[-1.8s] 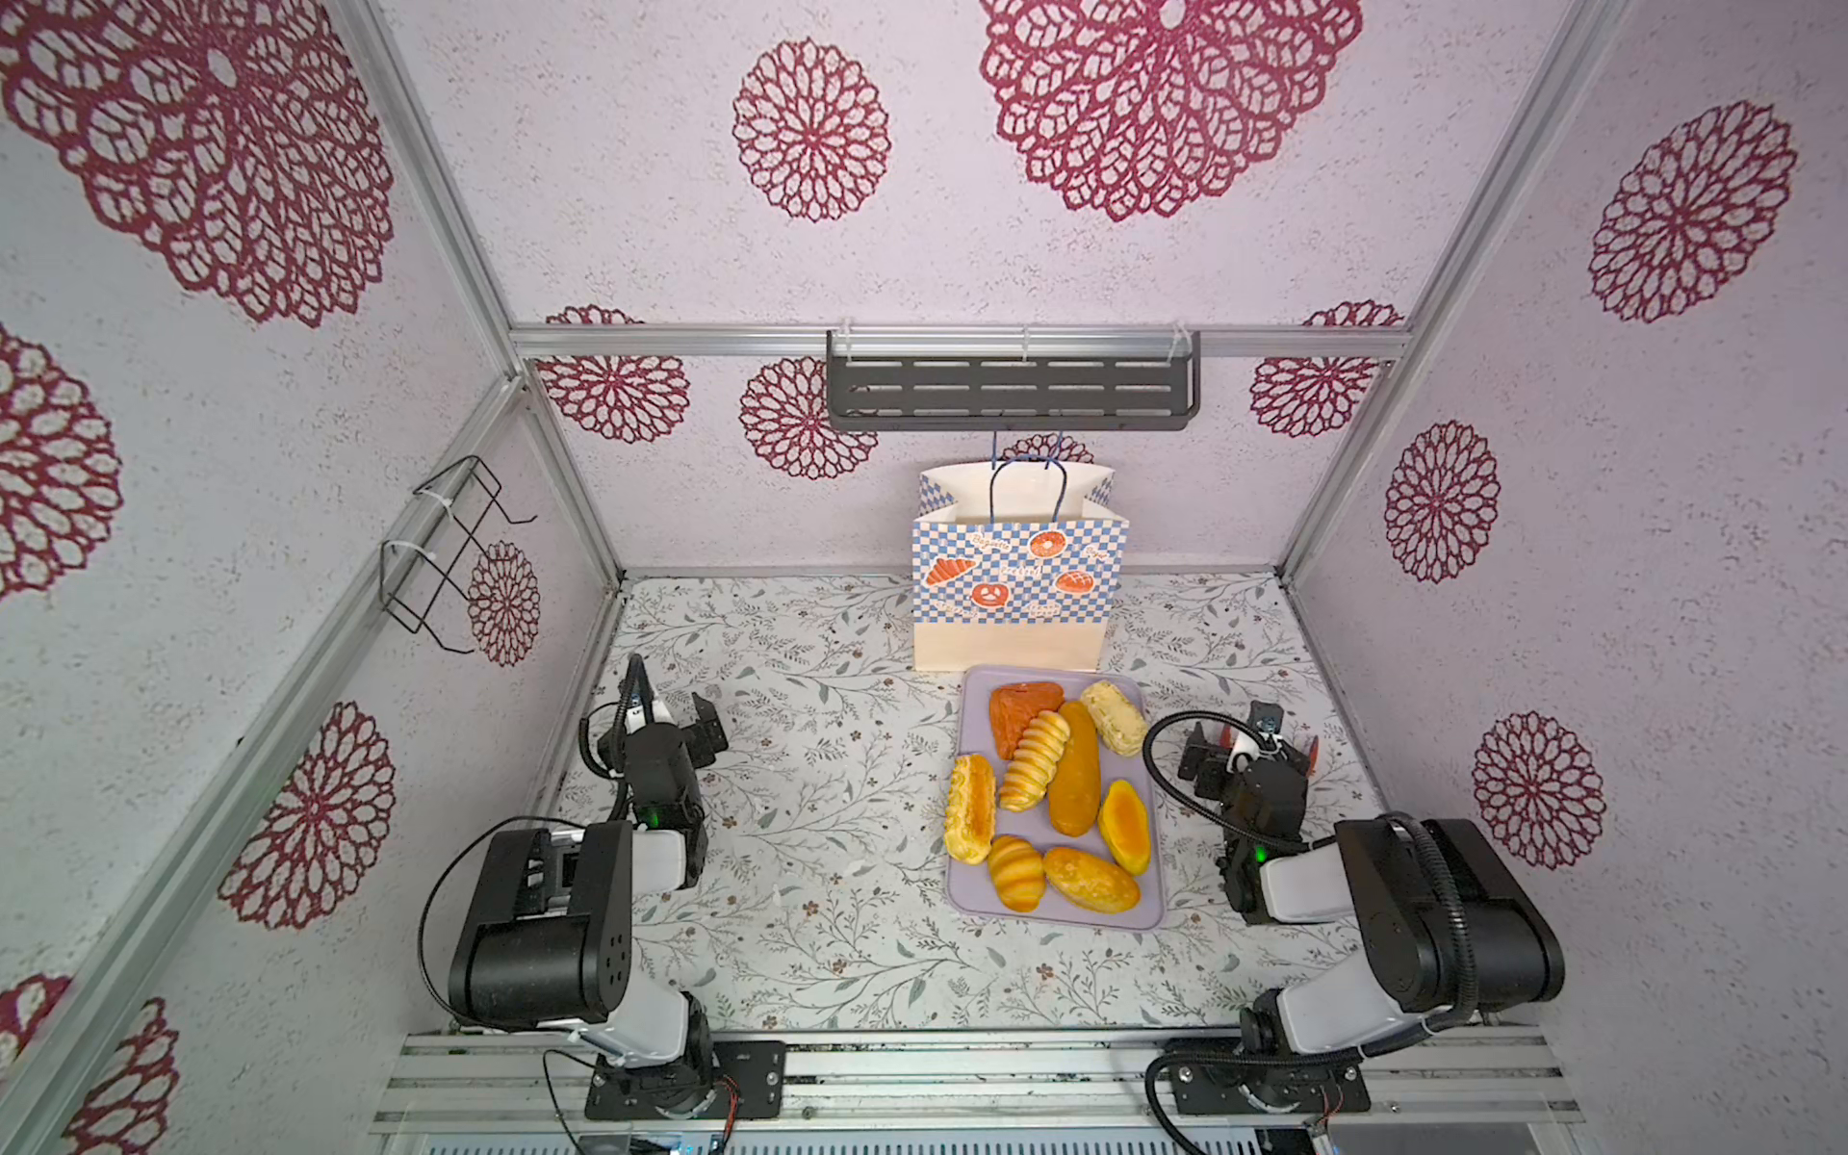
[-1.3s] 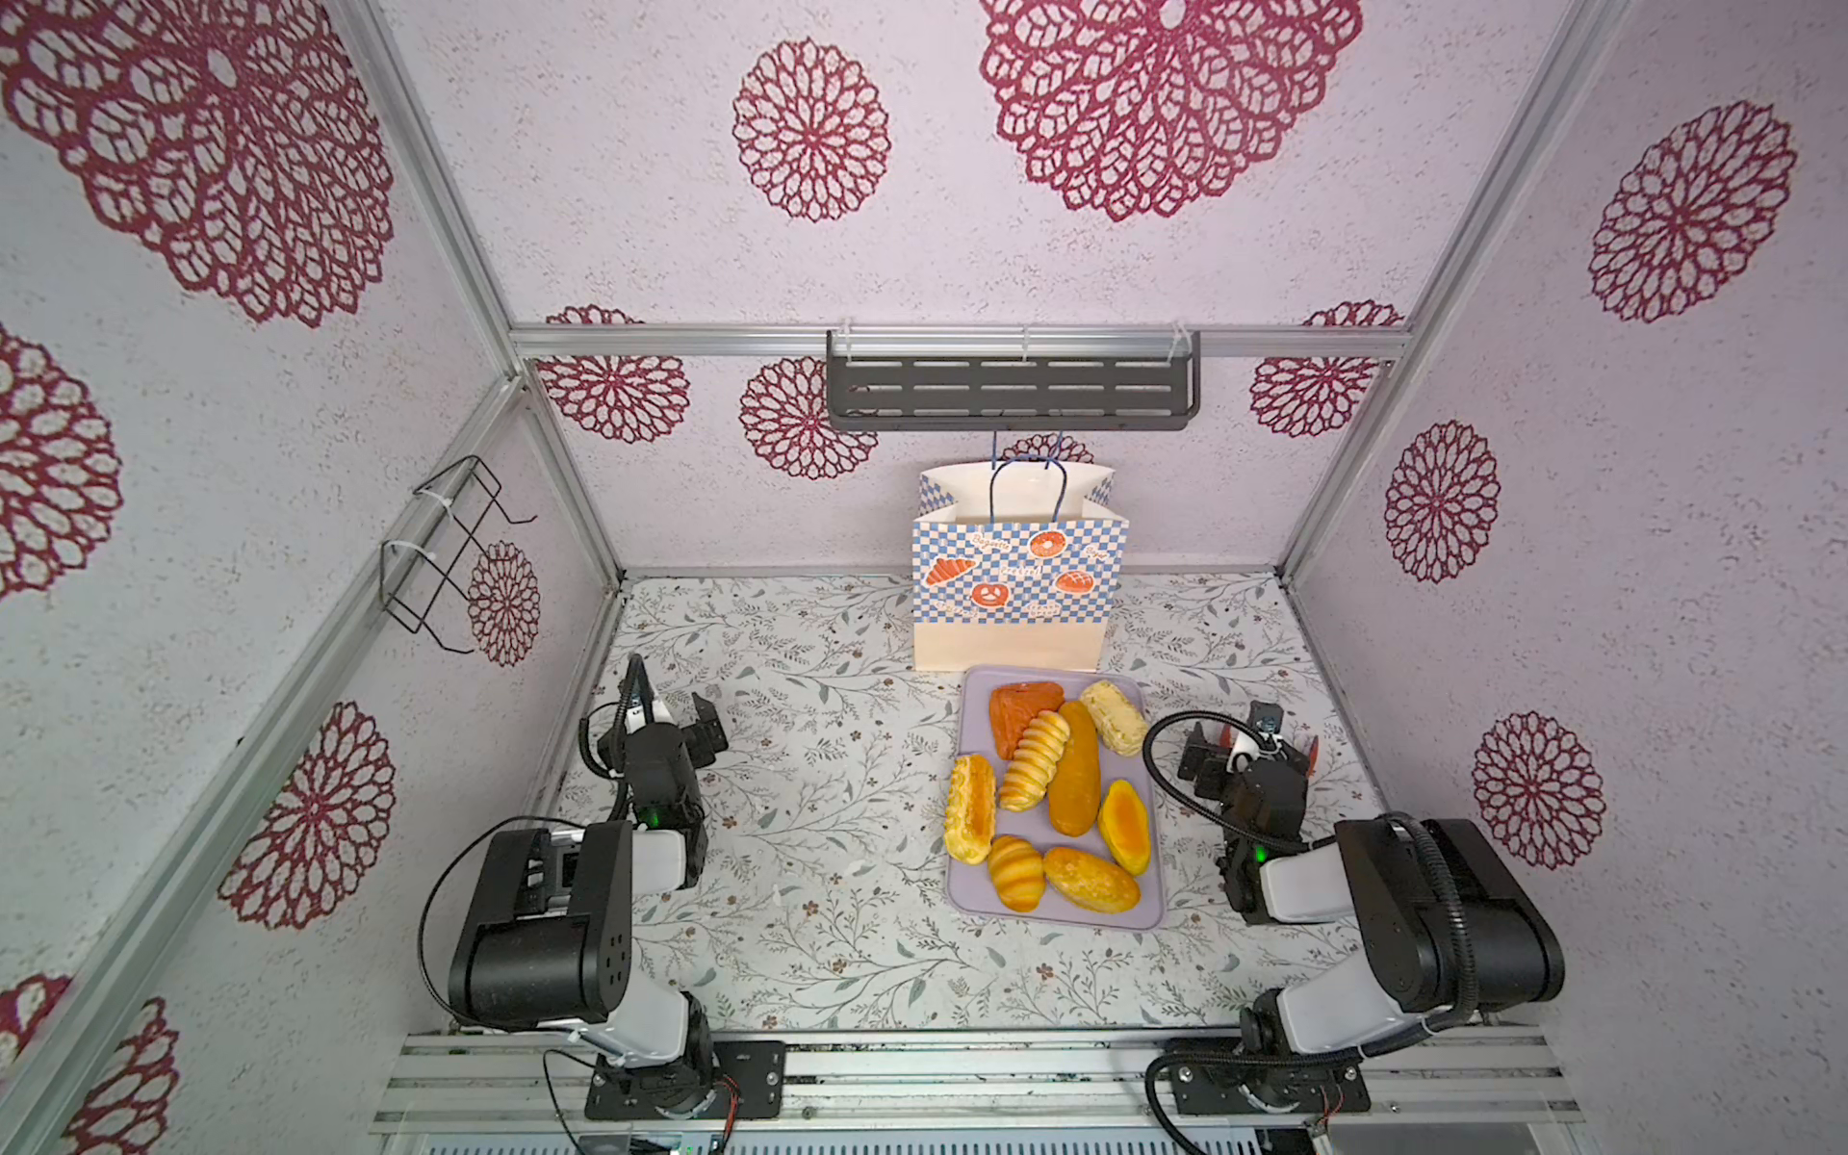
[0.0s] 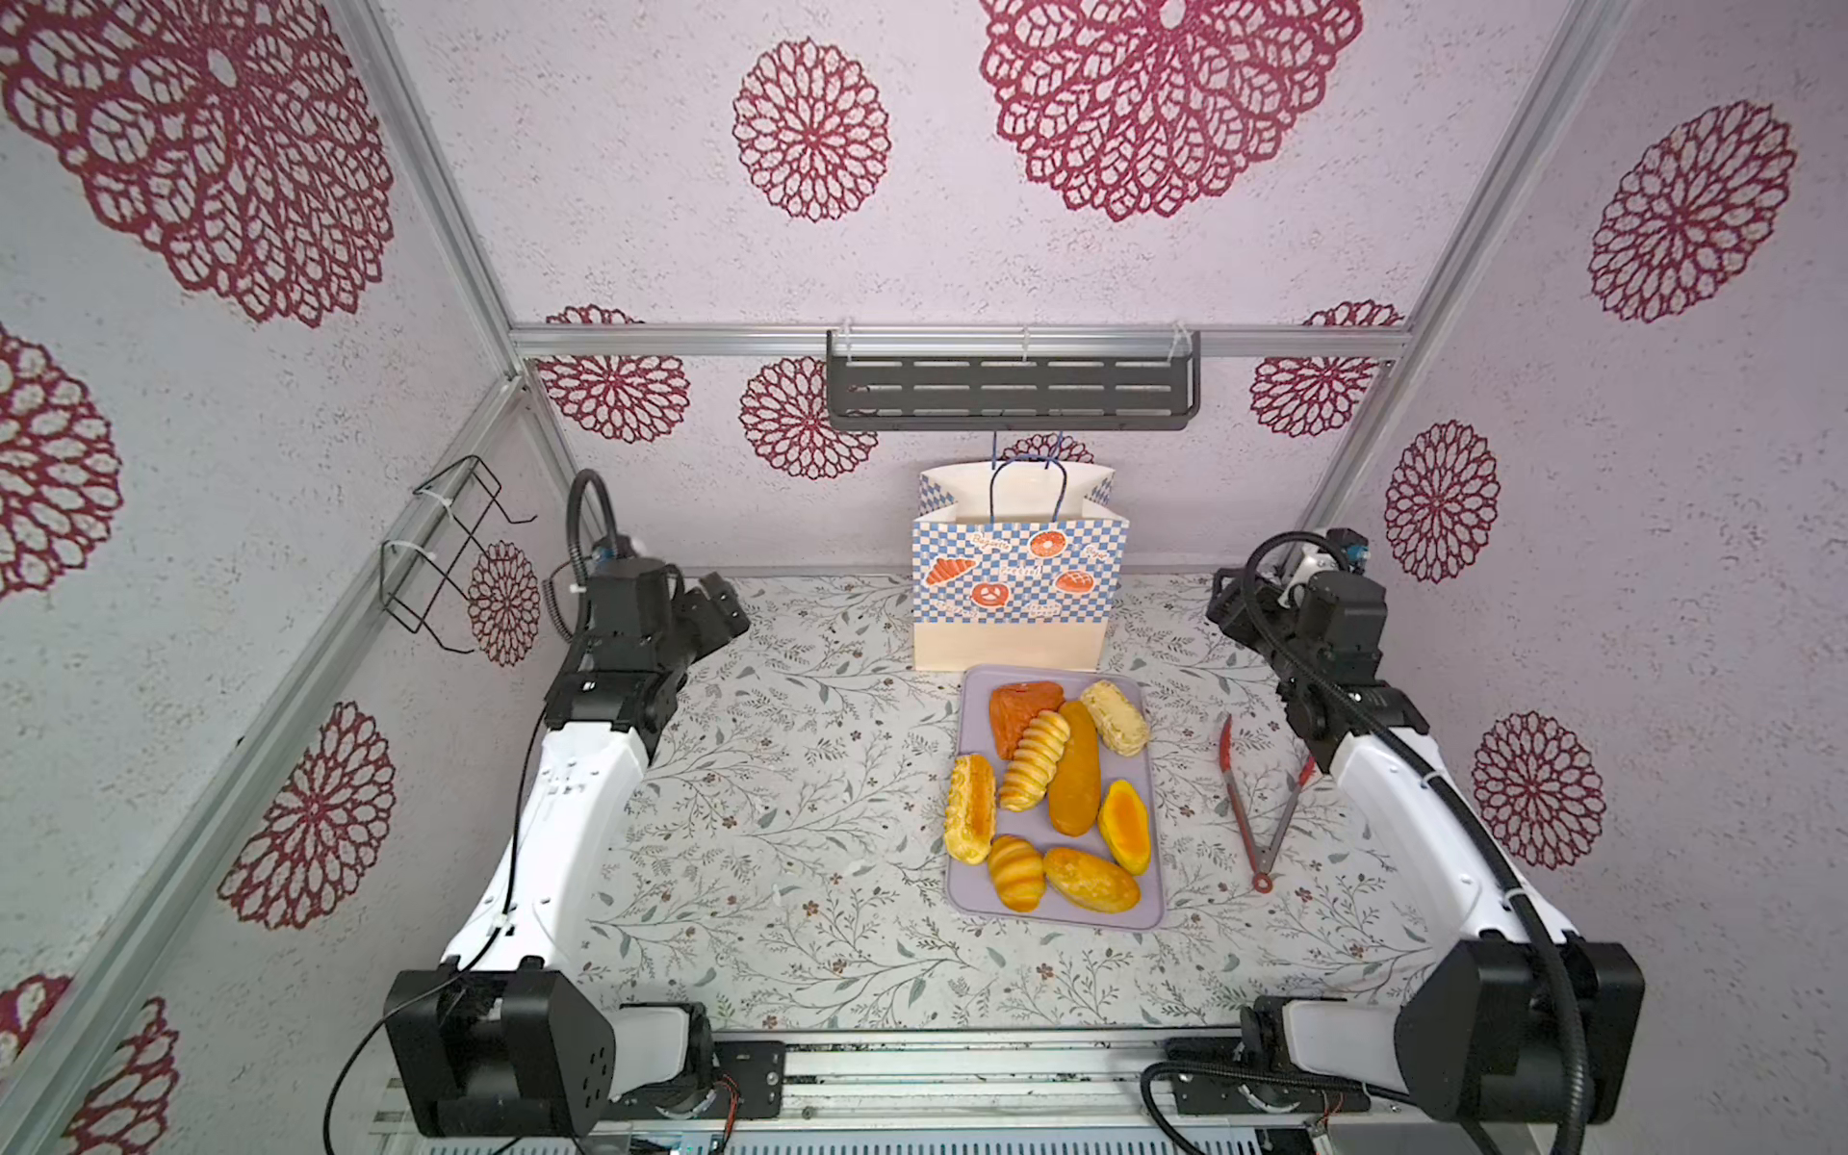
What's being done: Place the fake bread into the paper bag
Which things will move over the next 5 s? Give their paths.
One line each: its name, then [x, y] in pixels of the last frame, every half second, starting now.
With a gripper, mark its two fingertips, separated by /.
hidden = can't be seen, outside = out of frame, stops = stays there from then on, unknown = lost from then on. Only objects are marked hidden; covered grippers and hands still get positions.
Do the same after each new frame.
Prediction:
blue checkered paper bag: [1016, 569] [1016, 569] [1016, 569] [1016, 569] [1016, 569] [1016, 569] [961, 575] [899, 595] [872, 639] [845, 684] [826, 720]
robot's left gripper: [671, 626]/[733, 590] [823, 523]/[881, 516] [882, 569]/[919, 583] [874, 518]/[905, 537] [892, 525]/[919, 546] [923, 526]/[941, 541] [917, 548]/[919, 549] [822, 597]/[825, 597] [779, 692]/[781, 692] [829, 733]/[832, 733] [882, 754]/[884, 754]
robot's right gripper: [1216, 574]/[1262, 600] [1076, 530]/[1122, 543] [1087, 582]/[1132, 593] [1114, 650]/[1161, 663] [1110, 658]/[1154, 675] [1096, 660]/[1137, 677] stops

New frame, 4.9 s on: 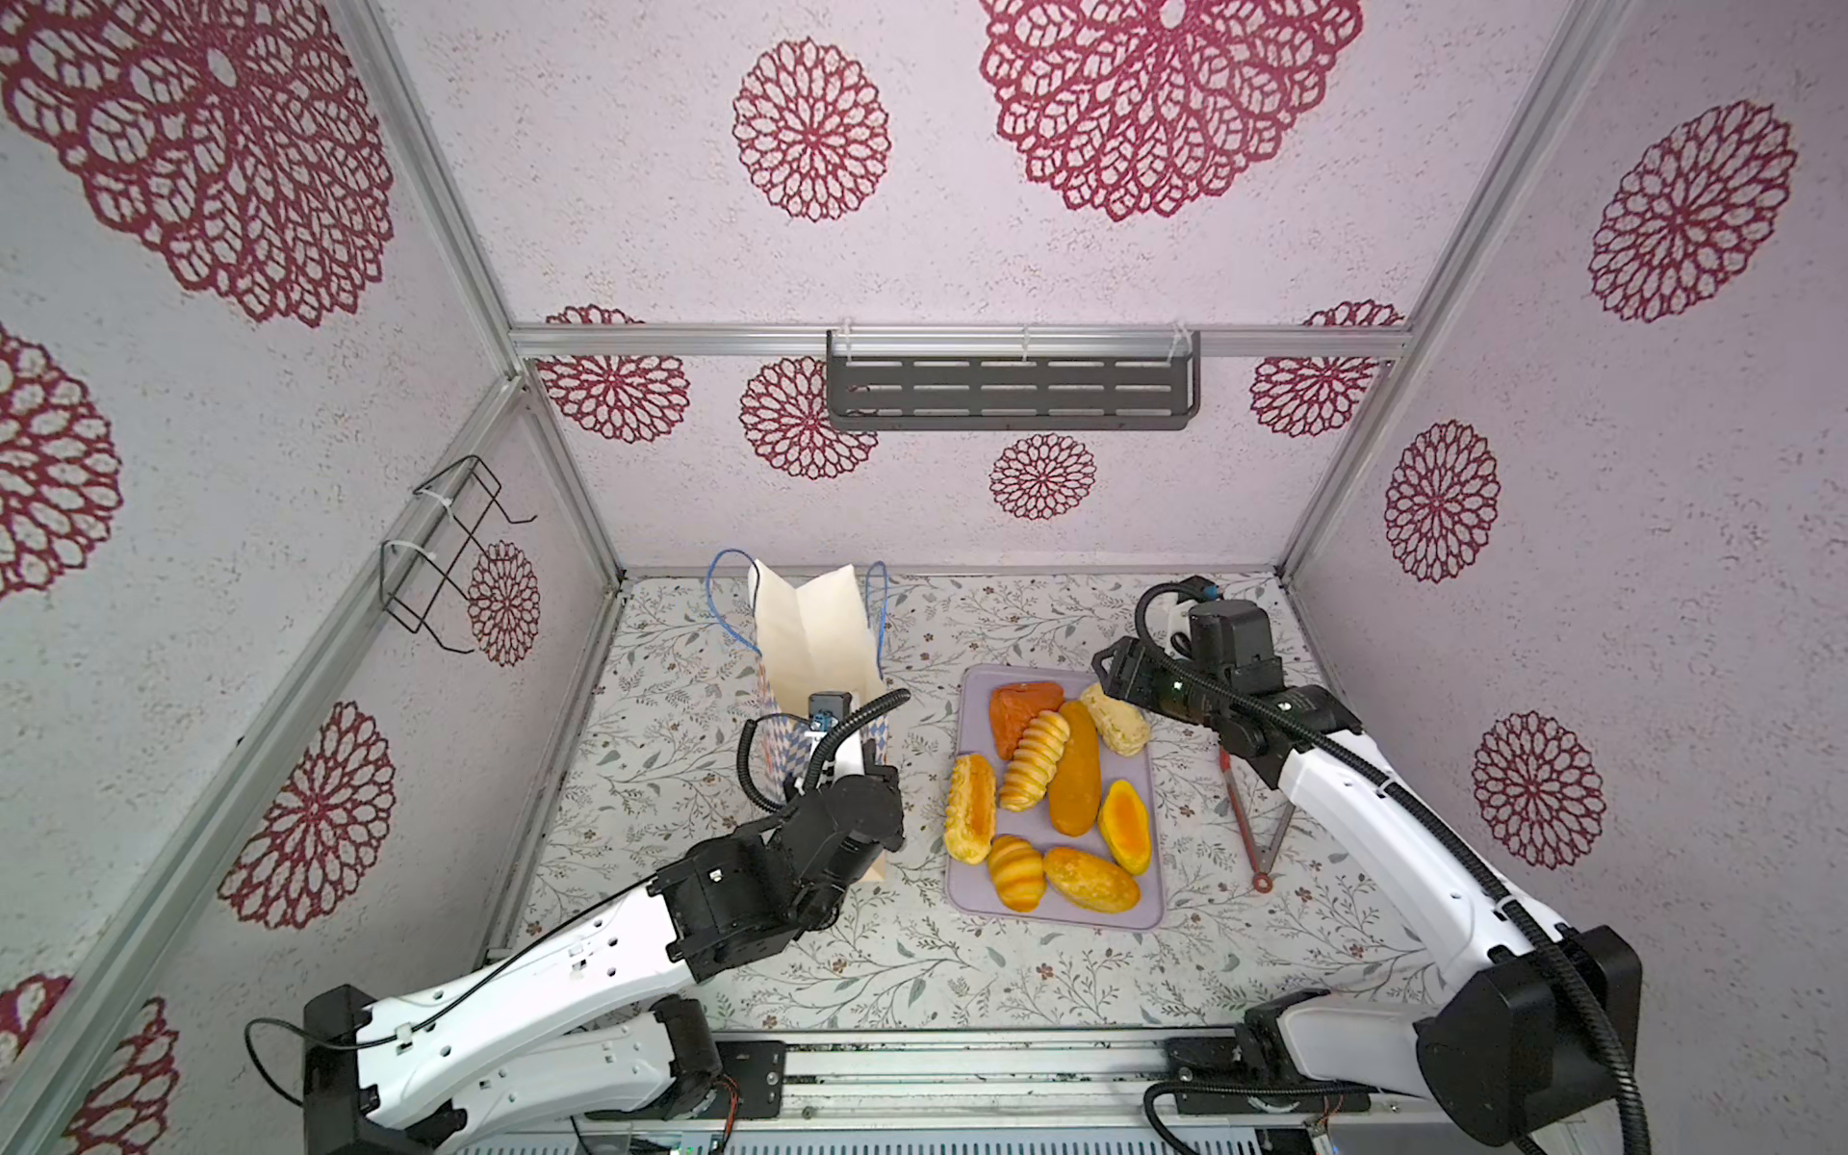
red tongs: [1259, 800] [1259, 800] [1259, 800] [1259, 800] [1259, 800] [1259, 800] [1258, 799] [1246, 793] [1223, 777] [1224, 773] [1236, 755]
robot's left gripper: [870, 747]/[873, 748] [884, 768]/[887, 768] [867, 778]/[870, 778] [841, 786]/[887, 796] [767, 744]/[858, 755] [683, 612]/[786, 593] [584, 648]/[658, 598] [625, 706]/[679, 652] [684, 704]/[748, 663] stops
robot's right gripper: [1094, 660]/[1137, 675] [1094, 661]/[1137, 677] [1092, 665]/[1134, 680] [1090, 666]/[1134, 682] [1120, 666]/[1175, 688] [1225, 720]/[1288, 761] [1237, 788]/[1298, 841] [1210, 798]/[1264, 840] [1184, 788]/[1241, 824] [1196, 780]/[1249, 812] [1218, 785]/[1240, 798]

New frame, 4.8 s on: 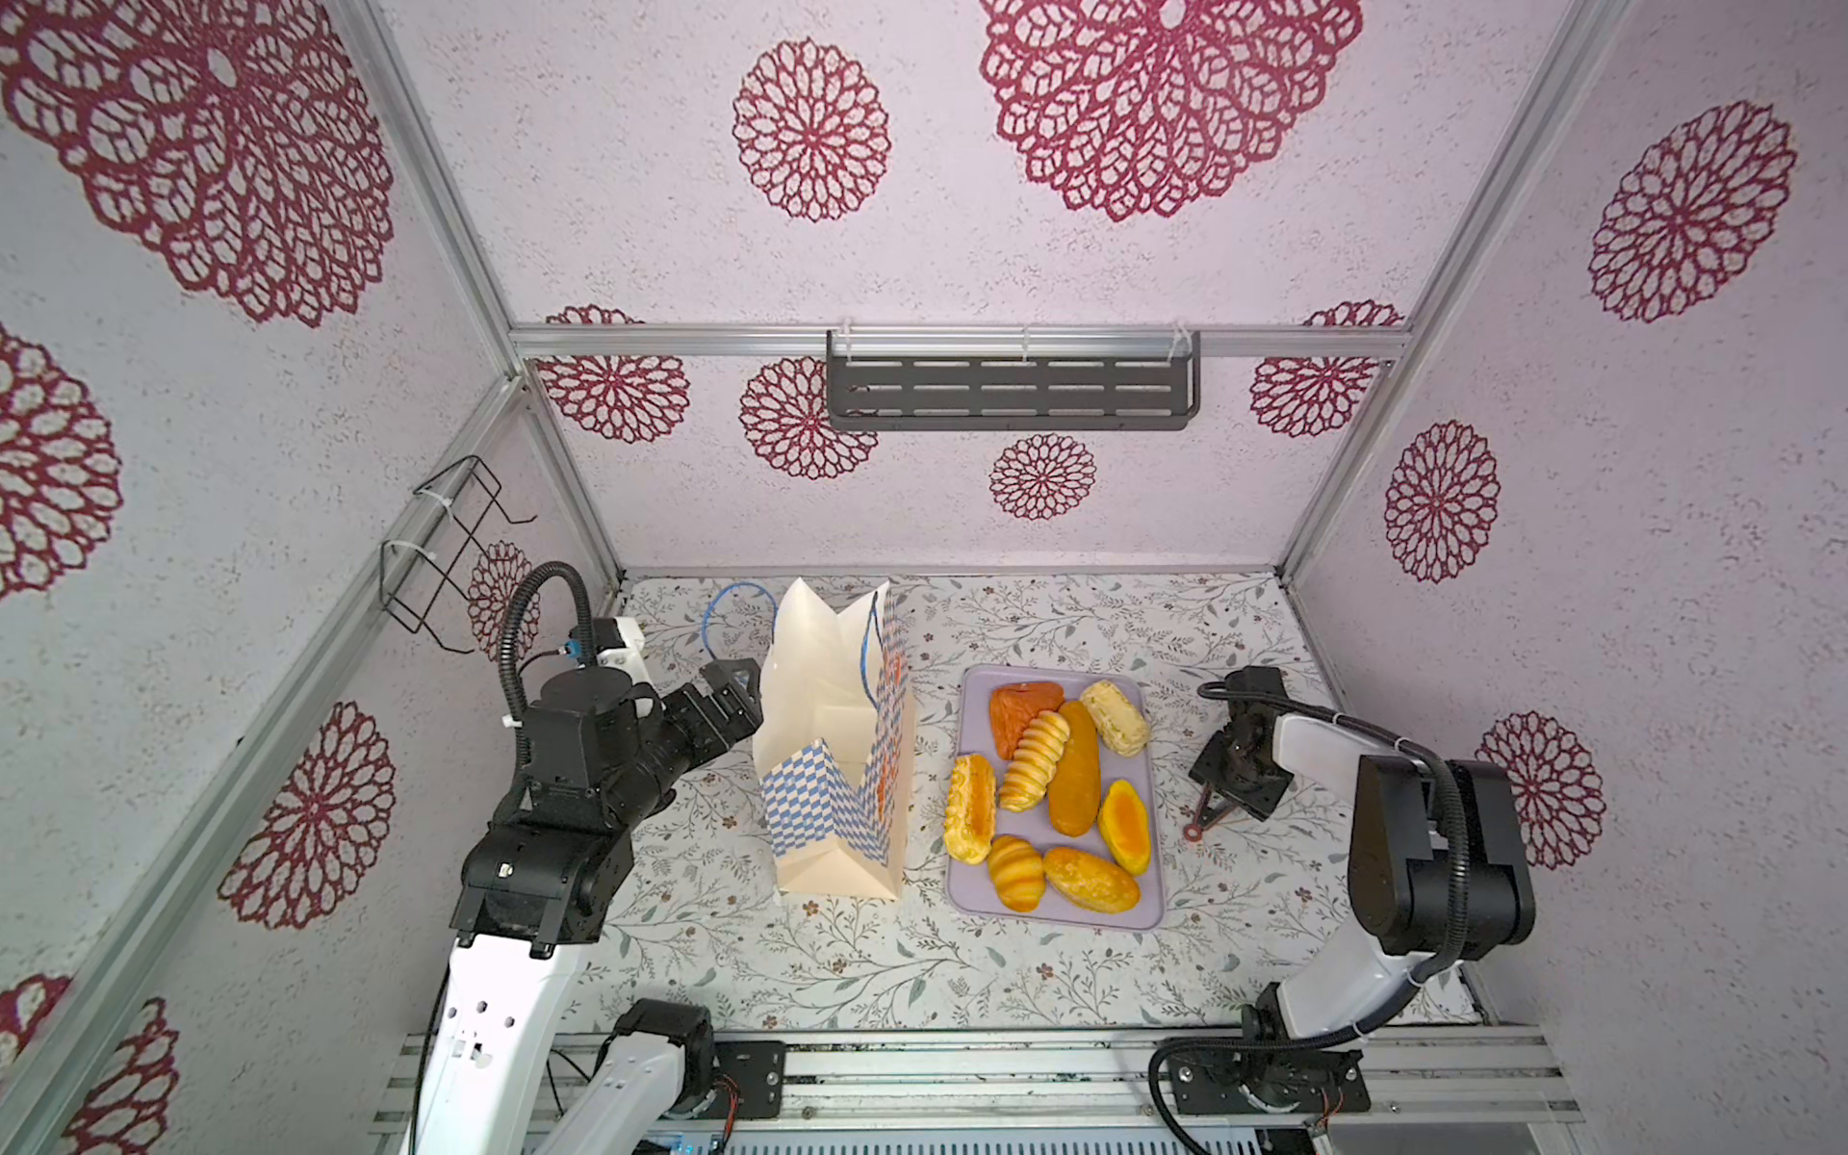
red tongs: [1227, 771] [1250, 731] [1161, 583] [1091, 523] [1080, 523] [1077, 528] [1071, 526] [1065, 523] [1060, 520] [1057, 523] [1074, 546]
robot's left gripper: [688, 704]/[756, 666] [736, 647]/[811, 621] [944, 607]/[1013, 603] [1031, 554]/[1090, 555] [1064, 534]/[1099, 537] [1075, 525]/[1100, 528] [1086, 525]/[1096, 525] [1071, 524]/[1081, 522] [1064, 518]/[1072, 515] [1063, 523]/[1071, 519] [1026, 525]/[1071, 508]
robot's right gripper: [1207, 780]/[1247, 804] [1238, 726]/[1255, 736] [1131, 590]/[1138, 597] [1085, 547]/[1081, 551] [1076, 551]/[1069, 554] [1071, 558]/[1064, 561] [1076, 555]/[1060, 563] [1047, 584]/[1041, 586] [1040, 566]/[1036, 566] [1034, 569]/[1032, 569] [1053, 587]/[1055, 589]

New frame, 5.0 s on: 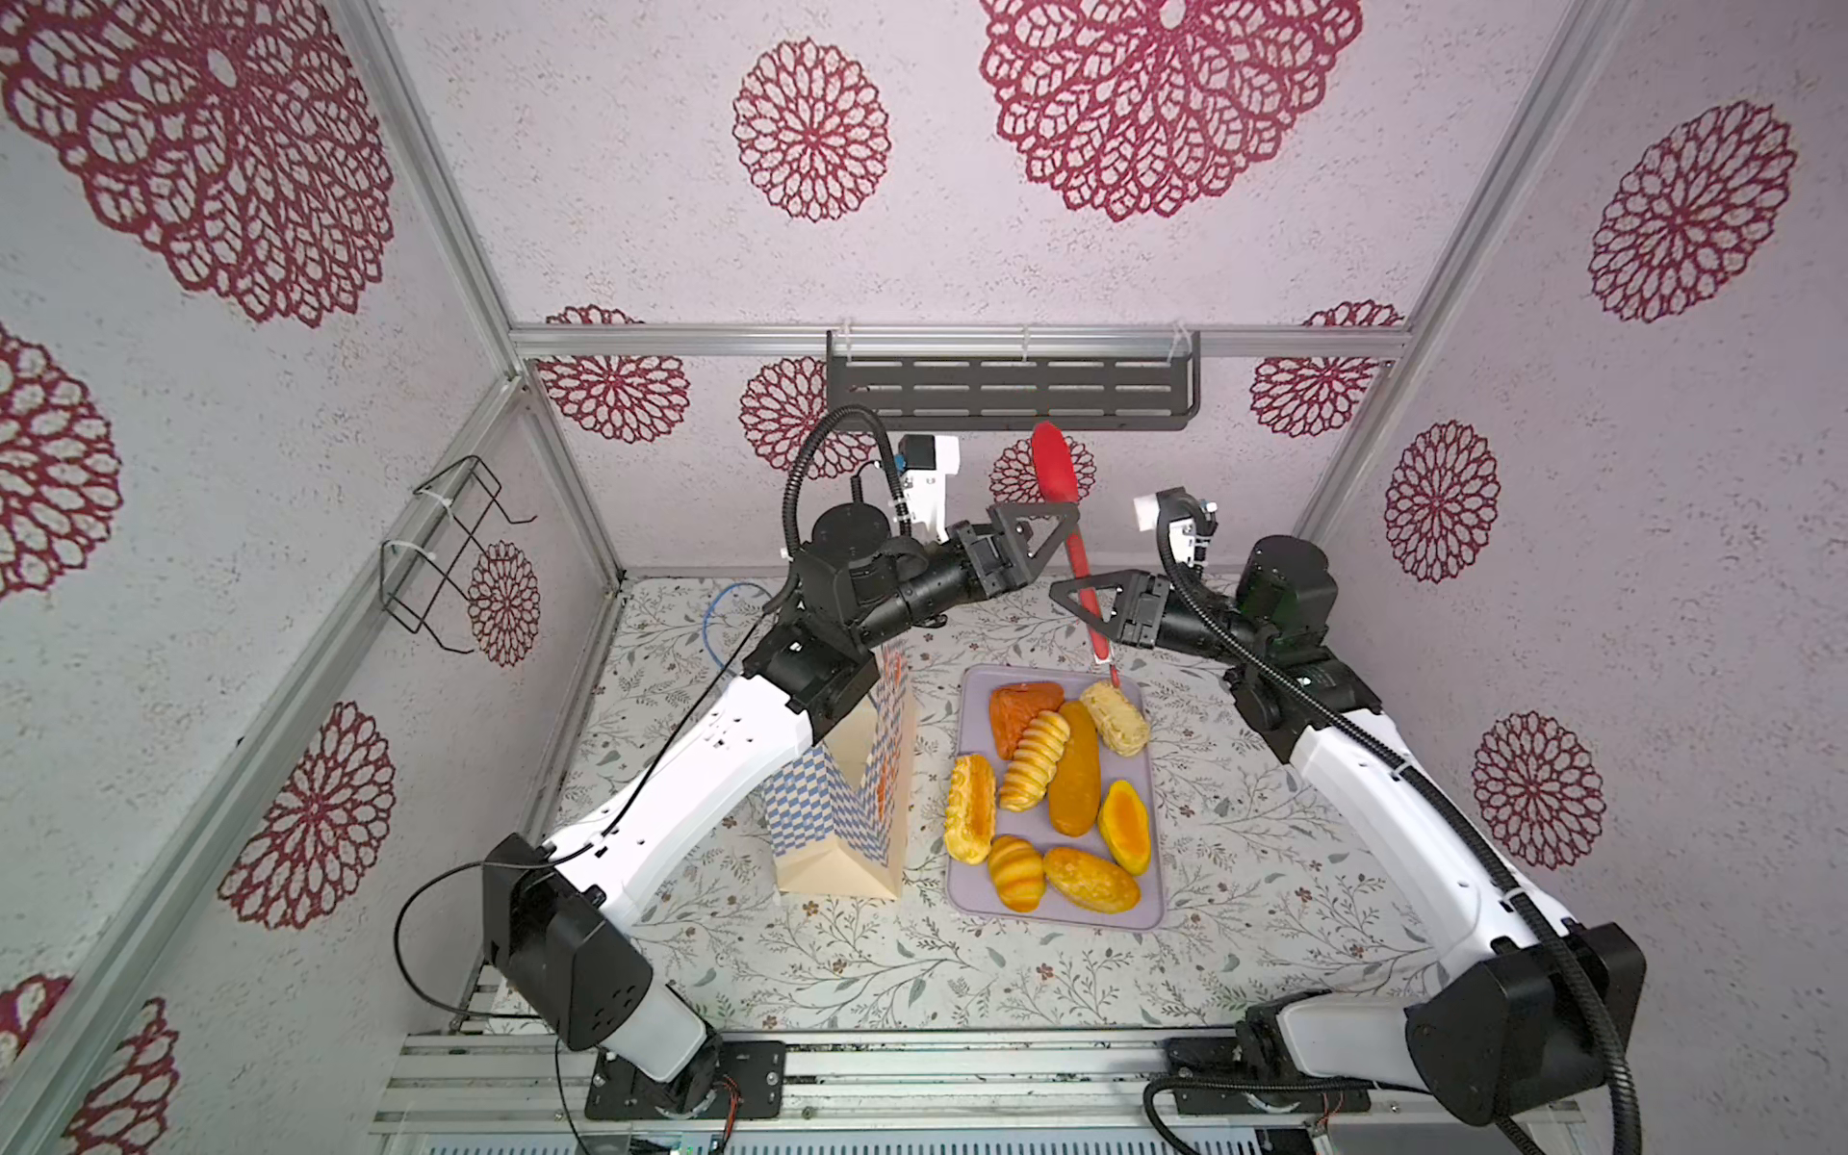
red tongs: [1074, 546] [1106, 637] [1138, 728] [1119, 744] [1103, 752] [1093, 751] [1089, 751] [1086, 751] [1097, 719] [1115, 563] [977, 553]
ridged spiral bread: [1034, 759] [1034, 759] [1034, 759] [1034, 759] [1031, 762] [1031, 762] [1027, 762] [1022, 762] [1031, 722] [1031, 528] [879, 521]
robot's left gripper: [1027, 525]/[1071, 508] [805, 537]/[891, 517] [633, 663]/[730, 631] [633, 708]/[724, 671] [621, 728]/[713, 689] [672, 752]/[755, 716] [709, 755]/[784, 718] [737, 726]/[784, 702] [775, 707]/[787, 701] [792, 693]/[794, 692] [794, 692]/[796, 691]
robot's right gripper: [1053, 587]/[1055, 589] [1120, 685]/[1135, 688] [1115, 754]/[1142, 759] [1100, 772]/[1132, 778] [1086, 787]/[1120, 794] [1078, 786]/[1110, 792] [1074, 783]/[1101, 789] [1080, 783]/[1094, 786] [1092, 753]/[1107, 755] [1094, 600]/[1107, 602] [971, 582]/[982, 577]

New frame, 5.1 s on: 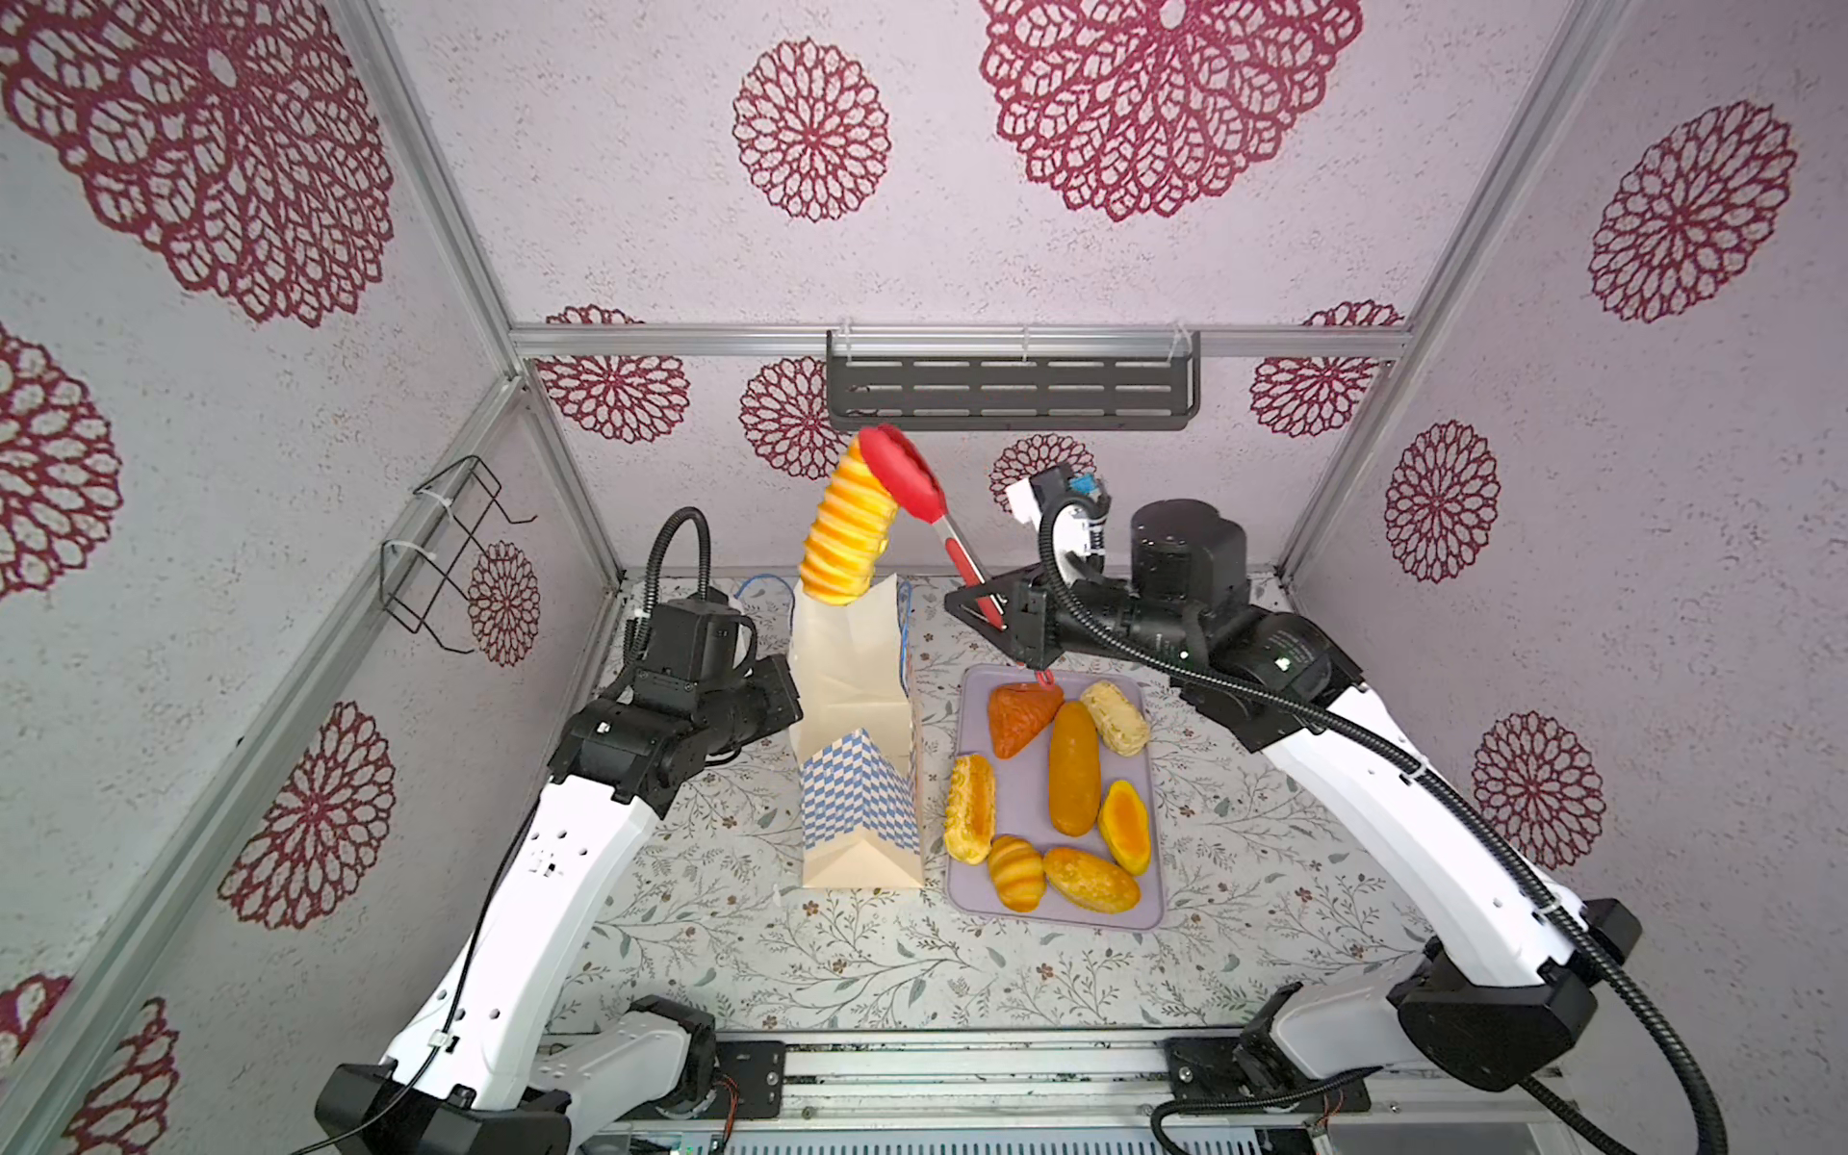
red tongs: [950, 552] [918, 609] [930, 635] [933, 621] [1013, 609] [1128, 636] [1126, 704] [1123, 771] stops
ridged spiral bread: [849, 520] [855, 618] [869, 641] hidden hidden hidden hidden hidden hidden hidden hidden
robot's left gripper: [793, 692]/[795, 691] [790, 690]/[792, 689] [791, 674]/[793, 673] [791, 675]/[793, 674] [775, 679]/[796, 671] [736, 692]/[805, 667] [687, 697]/[775, 669] [723, 671]/[820, 660] [654, 723]/[746, 695] [677, 740]/[762, 710] [680, 751]/[762, 719]
robot's right gripper: [949, 598]/[961, 592] [940, 669]/[955, 660] [944, 694]/[967, 679] [932, 684]/[963, 664] [977, 635]/[1011, 619] [1112, 716]/[1148, 716] [1121, 774]/[1157, 780] [1101, 800]/[1141, 811] [1095, 815]/[1136, 826] [1089, 802]/[1129, 812] [1090, 805]/[1126, 813]

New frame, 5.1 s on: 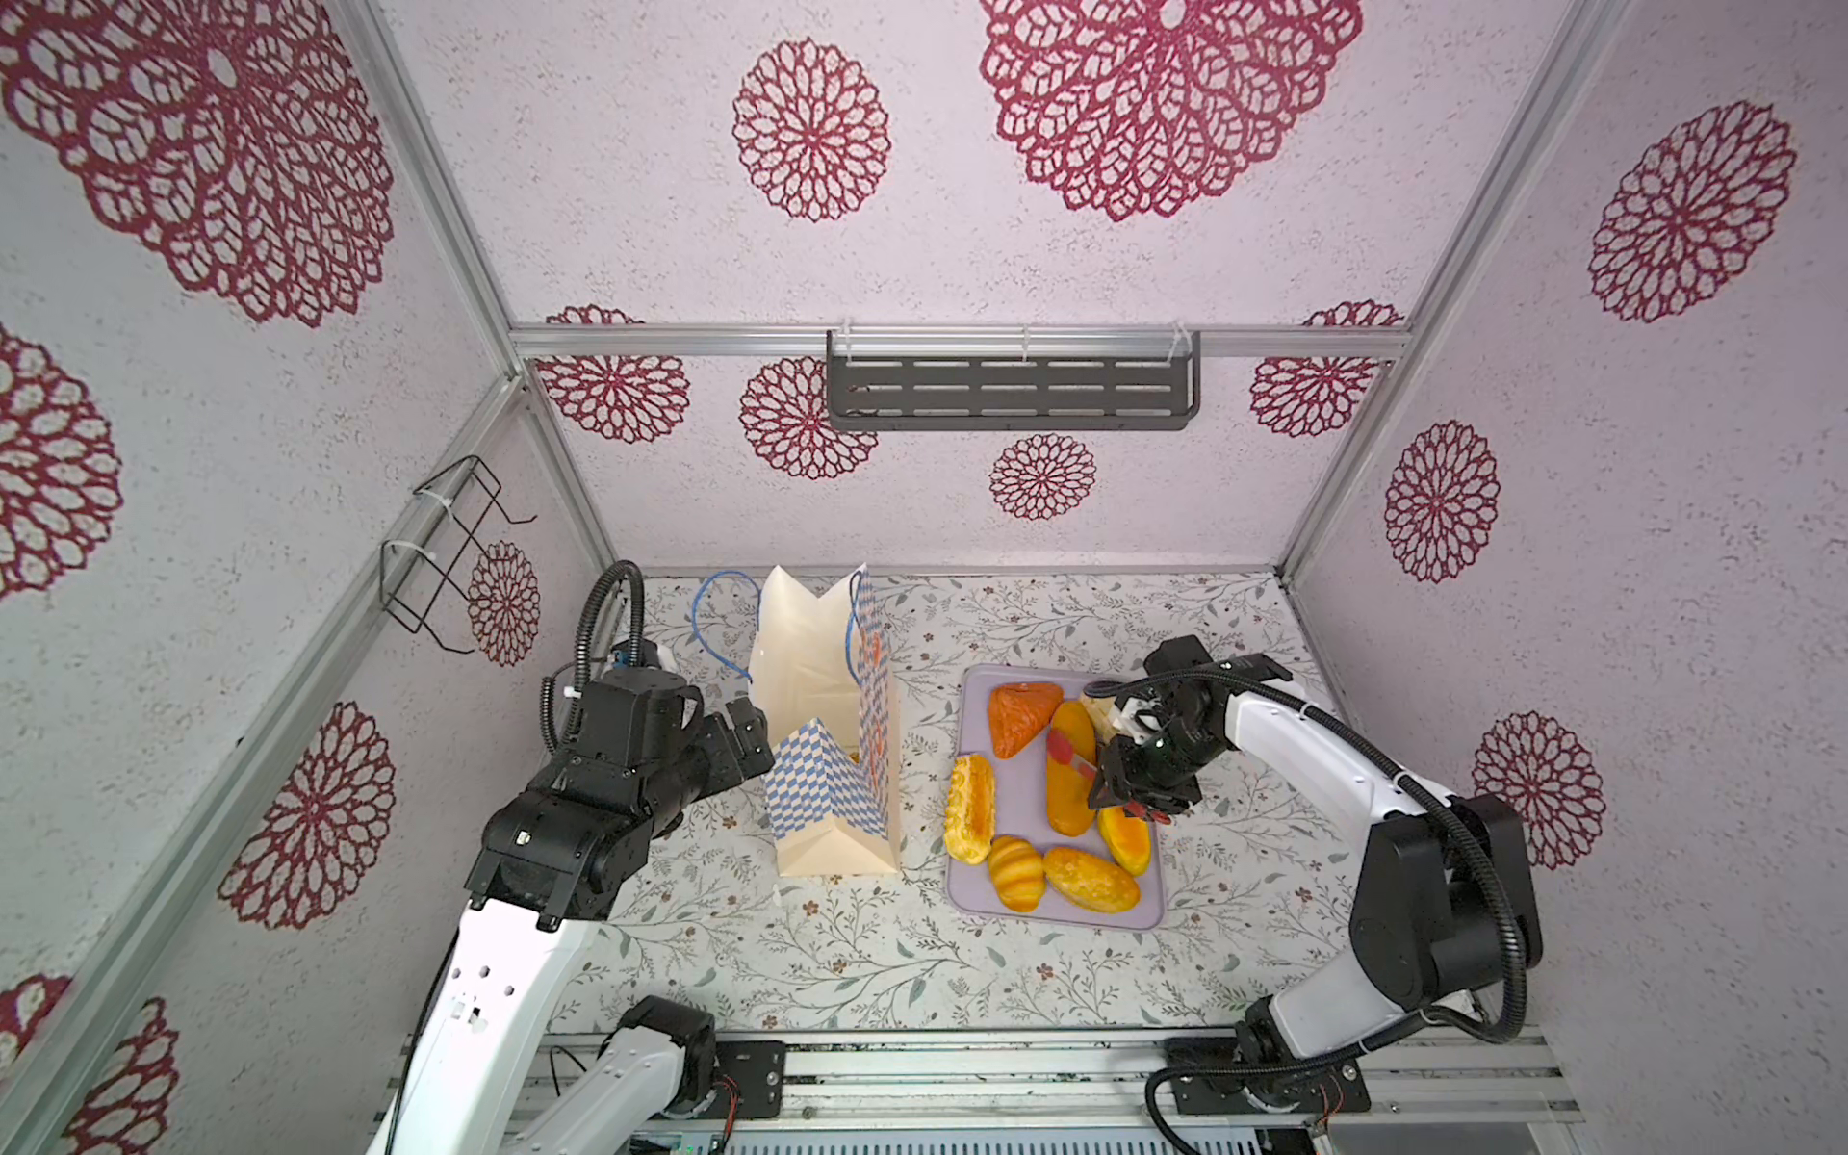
red tongs: [1109, 771] [1102, 763] [1111, 735] [1103, 673] [1005, 586] [872, 560] [851, 594] [863, 622] [861, 610] [860, 599] [875, 627]
long orange bread loaf: [1071, 768] [1063, 754] [1062, 711] [1054, 635] [941, 531] [806, 508] [787, 547] [806, 582] [802, 568] [798, 552] [817, 586]
robot's left gripper: [680, 751]/[762, 719] [692, 740]/[771, 708] [709, 729]/[777, 699] [719, 727]/[775, 700] [724, 727]/[772, 702] [730, 732]/[771, 710] [740, 728]/[766, 714] [753, 718]/[763, 712] [757, 716]/[760, 714] [749, 691]/[752, 690] [753, 693]/[756, 692]
robot's right gripper: [1091, 805]/[1125, 812] [1098, 797]/[1120, 802] [1100, 767]/[1120, 773] [1093, 707]/[1110, 712] [1002, 632]/[1018, 629] [876, 607]/[891, 600] [858, 626]/[876, 619] [873, 669]/[892, 660] [868, 638]/[886, 630] [861, 633]/[878, 626] [881, 677]/[908, 665]

